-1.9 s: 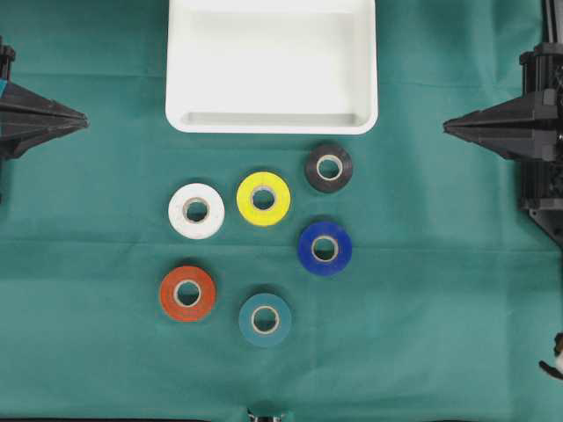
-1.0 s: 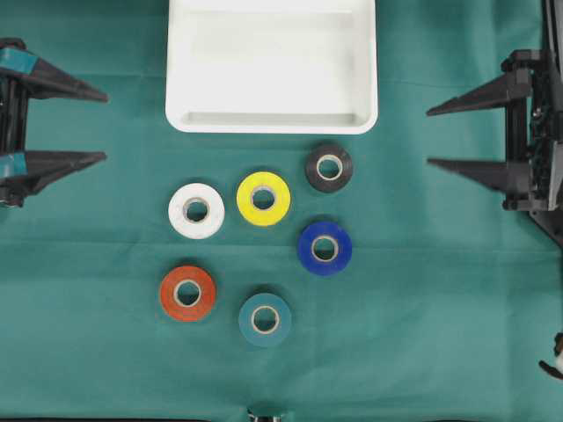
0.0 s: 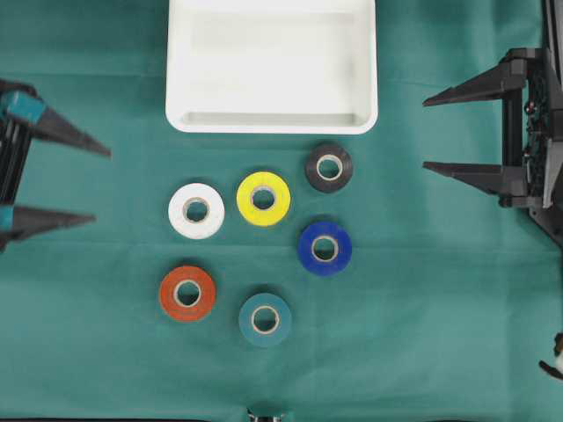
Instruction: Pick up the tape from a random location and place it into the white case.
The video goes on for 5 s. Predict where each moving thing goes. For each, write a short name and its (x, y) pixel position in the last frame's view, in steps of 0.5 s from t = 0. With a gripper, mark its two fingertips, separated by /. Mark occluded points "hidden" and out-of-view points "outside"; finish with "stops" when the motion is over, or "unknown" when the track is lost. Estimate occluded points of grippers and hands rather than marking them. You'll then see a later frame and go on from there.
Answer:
robot's left gripper: (115, 146)/(93, 225) (107, 192)/(74, 270) (177, 218)/(145, 297) (274, 253)/(245, 334) (290, 250)/(265, 328) (286, 254)/(266, 325) (284, 260)/(266, 332) (292, 264)/(274, 335) (294, 274)/(277, 339) (283, 275)/(266, 335) (278, 271)/(262, 328)
robot's right gripper: (431, 172)/(428, 98) (430, 172)/(428, 98) (431, 172)/(428, 97) (428, 172)/(426, 98) (428, 173)/(425, 98) (428, 173)/(425, 99) (424, 174)/(422, 101) (422, 175)/(419, 102) (416, 177)/(414, 105) (408, 180)/(406, 110) (406, 181)/(404, 111)

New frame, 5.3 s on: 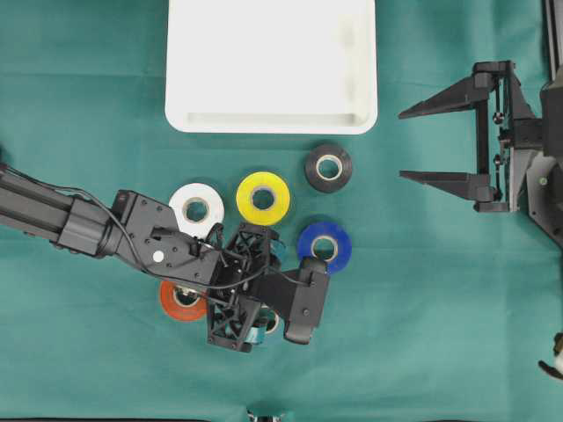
teal tape roll: (265, 320) (264, 319) (262, 318) (265, 322) (260, 324) (256, 323) (253, 322) (253, 315) (260, 300) (270, 159) (269, 58)
robot's left gripper: (279, 272)/(263, 328) (271, 293)/(267, 305) (269, 293)/(265, 305) (273, 295)/(269, 309) (270, 294)/(265, 309) (272, 294)/(267, 310) (271, 292)/(265, 309) (272, 290)/(266, 306) (278, 269)/(273, 286) (272, 127)/(272, 143) (268, 26)/(271, 41)

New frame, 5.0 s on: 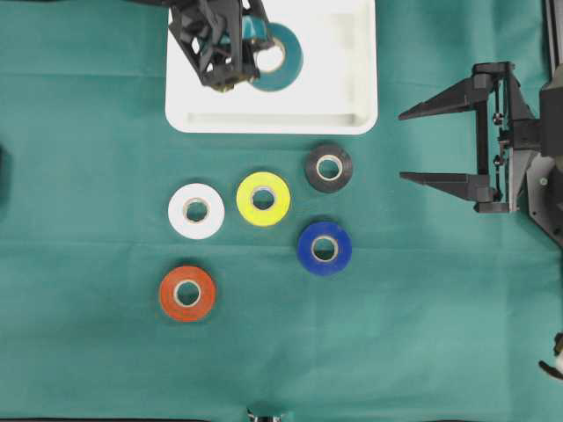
teal tape roll: (269, 57) (266, 36) (267, 38) (273, 49) (265, 54) (262, 59) (260, 64) stops
robot's left gripper: (268, 26)/(271, 41) (264, 5)/(268, 19) (265, 4)/(268, 19) (270, 25)/(274, 37) (261, 29)/(265, 40) (258, 36)/(262, 46) (250, 18)/(270, 68) (247, 8)/(267, 60) outside/(264, 21) outside/(255, 12) (246, 20)/(257, 91)

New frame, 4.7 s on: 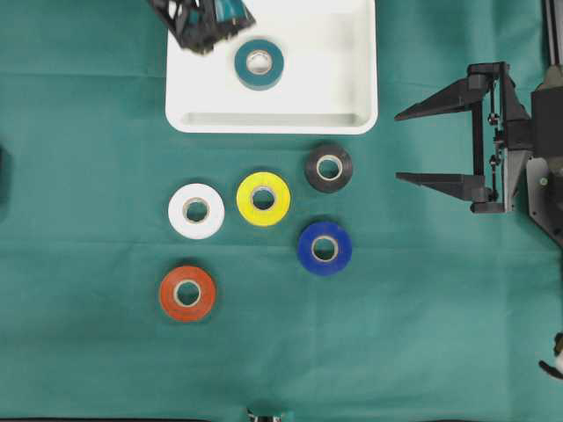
robot's left gripper: outside/(257, 29) (253, 60)/(257, 133) (241, 63)/(244, 137) (180, 64)/(182, 139) (100, 67)/(101, 143) (73, 92)/(75, 161) stops
robot's right gripper: (402, 182)/(399, 113) (401, 181)/(399, 112) (401, 181)/(398, 112) (400, 180)/(398, 111) (400, 181)/(398, 111) (400, 181)/(398, 111) (395, 183)/(393, 115) (411, 244)/(395, 176) (414, 252)/(396, 185) (388, 262)/(369, 194) (307, 304)/(286, 235)

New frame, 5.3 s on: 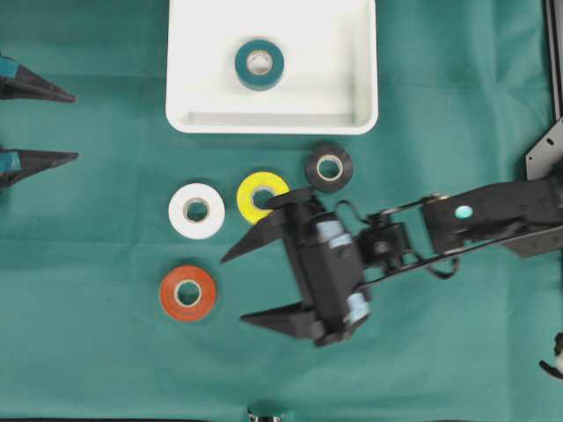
robot's right gripper: (247, 327)/(226, 257) (176, 355)/(154, 283) (173, 353)/(156, 283) (195, 335)/(183, 271) (202, 333)/(190, 269) (201, 332)/(190, 268) (200, 334)/(189, 272) (204, 338)/(194, 281) (202, 347)/(191, 291) (201, 345)/(191, 293) (192, 326)/(187, 303)

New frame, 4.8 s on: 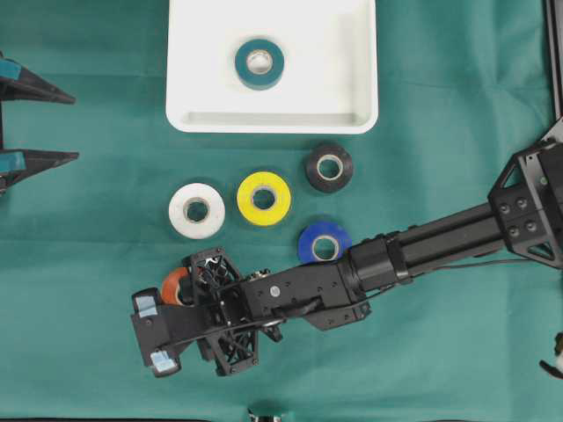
red tape roll: (187, 294) (188, 292) (188, 291) (188, 289) (182, 281) (175, 274) (174, 276) (174, 276) (168, 222) (169, 156) (175, 82)
robot's right gripper: (197, 335)/(190, 300) (190, 325)/(186, 302) (191, 325)/(187, 302) (192, 325)/(188, 302) (184, 327)/(180, 299) (181, 319)/(176, 290) (182, 321)/(176, 292) (181, 321)/(176, 292) (177, 295)/(173, 266) (163, 165)/(165, 138) (167, 70)/(174, 43)

